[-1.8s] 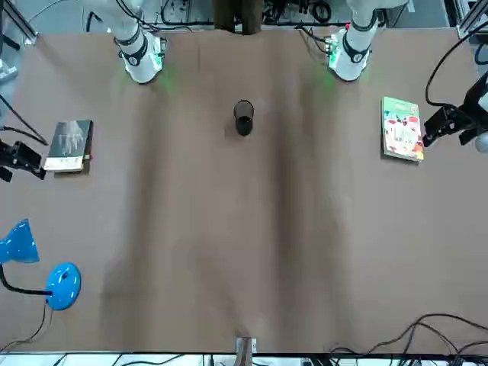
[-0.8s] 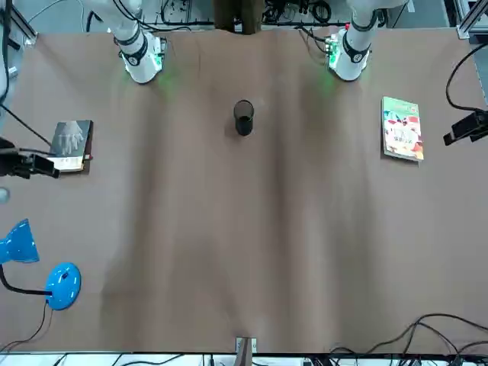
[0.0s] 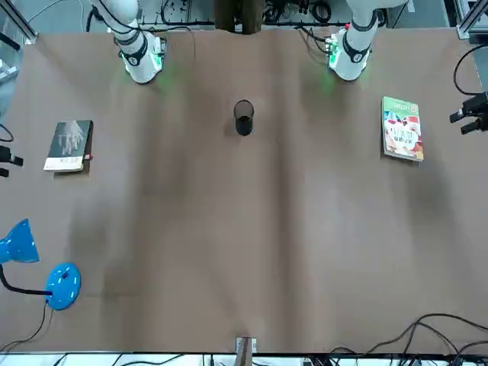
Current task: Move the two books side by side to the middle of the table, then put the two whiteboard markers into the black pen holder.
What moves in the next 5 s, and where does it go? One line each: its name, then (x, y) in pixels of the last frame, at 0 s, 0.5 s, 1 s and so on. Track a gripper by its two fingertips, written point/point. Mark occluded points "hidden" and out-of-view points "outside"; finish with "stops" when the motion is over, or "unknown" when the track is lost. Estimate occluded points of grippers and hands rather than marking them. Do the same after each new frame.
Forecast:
dark book with hand on cover: (69, 146) (69, 146) (69, 146) (69, 146) (70, 145) (71, 144) (70, 141) (65, 133) (53, 117) (43, 101) (58, 100)
colourful green and pink book: (403, 129) (403, 129) (403, 129) (403, 129) (403, 129) (403, 129) (399, 127) (393, 132) (384, 146) (367, 163) (319, 188)
left gripper: (8, 174)/(22, 162) (24, 175)/(33, 161) (40, 176)/(44, 160) (51, 174)/(52, 158) (56, 169)/(58, 156) (61, 162)/(64, 156) (55, 158)/(57, 150) (47, 150)/(49, 141) (36, 138)/(40, 129) (27, 125)/(32, 116) (42, 126)/(46, 119)
right gripper: (462, 132)/(451, 119) (450, 140)/(441, 126) (439, 147)/(431, 132) (428, 153)/(421, 138) (421, 153)/(415, 141) (416, 151)/(413, 143) (412, 150)/(409, 145) (407, 156)/(405, 152) (401, 172)/(398, 167) (384, 191)/(382, 186) (333, 218)/(331, 214)

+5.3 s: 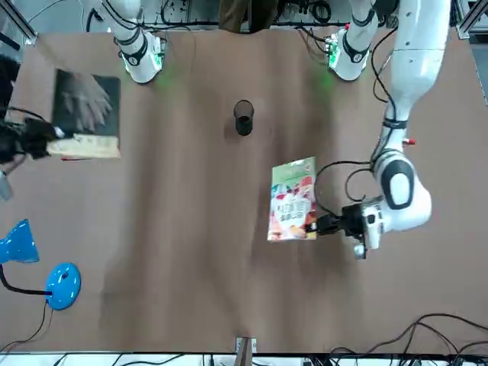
dark book with hand on cover: (85, 114) (163, 177) (203, 207) (221, 225) (230, 225) stops
colourful green and pink book: (293, 200) (270, 228) stops
left gripper: (69, 140)/(72, 135) (148, 197)/(151, 192) (187, 222)/(191, 217) (208, 234)/(212, 230) (216, 234)/(219, 230) (206, 235)/(210, 232) (185, 240)/(190, 238) (160, 238)/(167, 235) (121, 207)/(134, 197) (83, 177)/(102, 159) (58, 165)/(77, 142)
right gripper: (307, 231)/(305, 227) (286, 236)/(284, 232) (297, 242)/(294, 236) (333, 228)/(330, 223) (373, 209)/(371, 204) (394, 192)/(393, 181) (402, 173)/(405, 155) (408, 158)/(413, 134) (406, 157)/(410, 134) (404, 156)/(407, 135) (404, 158)/(407, 141)

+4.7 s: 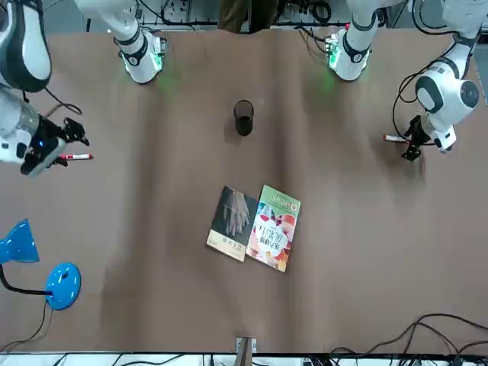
white marker with red cap: (77, 157) (77, 157) (77, 157) (77, 157) (77, 157) (77, 157) (77, 155) (79, 159) (68, 160) (39, 149) (33, 140)
white marker with red cap: (400, 140) (401, 148) (403, 157) (384, 164) (351, 172) (313, 149) (280, 119) (264, 104) (255, 114) (253, 117) (252, 117)
left gripper: (67, 165)/(88, 144) (52, 164)/(70, 141) (37, 164)/(52, 138) (42, 163)/(51, 137) (59, 162)/(63, 136) (66, 163)/(71, 140) (66, 160)/(72, 149) (68, 163)/(74, 156) (61, 164)/(65, 156) (31, 154)/(35, 146) (21, 144)/(25, 136)
right gripper: (403, 156)/(406, 135) (405, 160)/(409, 145) (408, 164)/(411, 155) (391, 172)/(393, 164) (361, 183)/(361, 172) (316, 161)/(321, 150) (279, 125)/(285, 117) (263, 108)/(269, 103) (255, 119)/(261, 113) (253, 122)/(259, 117) (253, 123)/(259, 118)

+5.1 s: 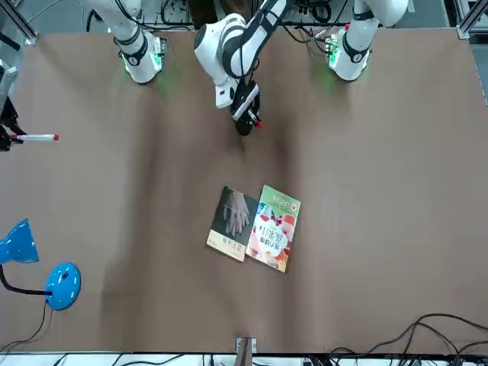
white marker with red cap: (34, 138) (60, 143) (75, 145) (89, 140) (114, 125) (143, 106) (173, 87) (174, 91) (159, 112) (145, 132) (146, 146)
left gripper: (21, 143)/(24, 134) (46, 145)/(51, 137) (60, 146)/(65, 139) (73, 140)/(78, 131) (99, 123)/(104, 115) (130, 103)/(135, 96) (161, 83)/(165, 77) (163, 85)/(169, 79) (146, 107)/(153, 101) (129, 128)/(137, 120) (129, 143)/(137, 133)
right gripper: (252, 124)/(258, 118) (252, 124)/(258, 118) (245, 126)/(258, 119) (237, 129)/(260, 114) (262, 136)/(284, 122) (307, 147)/(321, 142) (352, 159)/(358, 161) (422, 149)/(418, 142) (457, 137)/(454, 130) (438, 149)/(435, 142) (414, 163)/(411, 156)

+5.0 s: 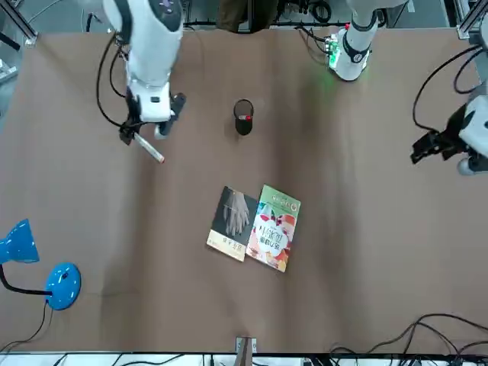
white marker with red cap: (146, 146) (174, 130) (197, 118) (210, 111) (222, 105) (224, 108) (228, 106) (232, 105) (235, 104) (237, 108) (240, 116)
left gripper: (129, 143)/(137, 133) (165, 128)/(173, 121) (192, 115)/(199, 110) (206, 106)/(213, 102) (218, 100)/(224, 97) (221, 102)/(227, 99) (225, 100)/(231, 97) (229, 99)/(235, 97) (231, 98)/(238, 95) (231, 94)/(238, 96) (230, 90)/(236, 99)
right gripper: (414, 163)/(411, 156) (405, 163)/(402, 156) (399, 163)/(397, 156) (400, 163)/(398, 156) (401, 162)/(399, 156) (402, 162)/(399, 156) (407, 161)/(405, 154) (417, 156)/(414, 149) stops

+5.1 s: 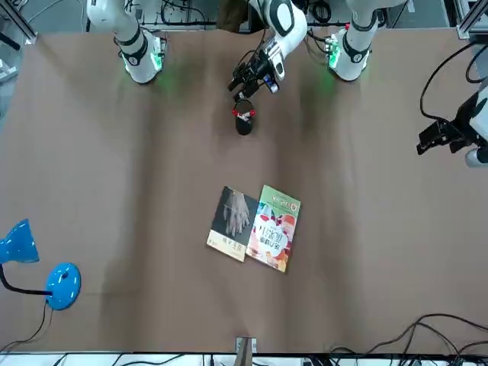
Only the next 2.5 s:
left gripper: (230, 89)/(236, 100) (193, 127)/(198, 135) (156, 165)/(161, 171) (122, 186)/(126, 189) (91, 183)/(94, 181) (60, 180)/(62, 174)

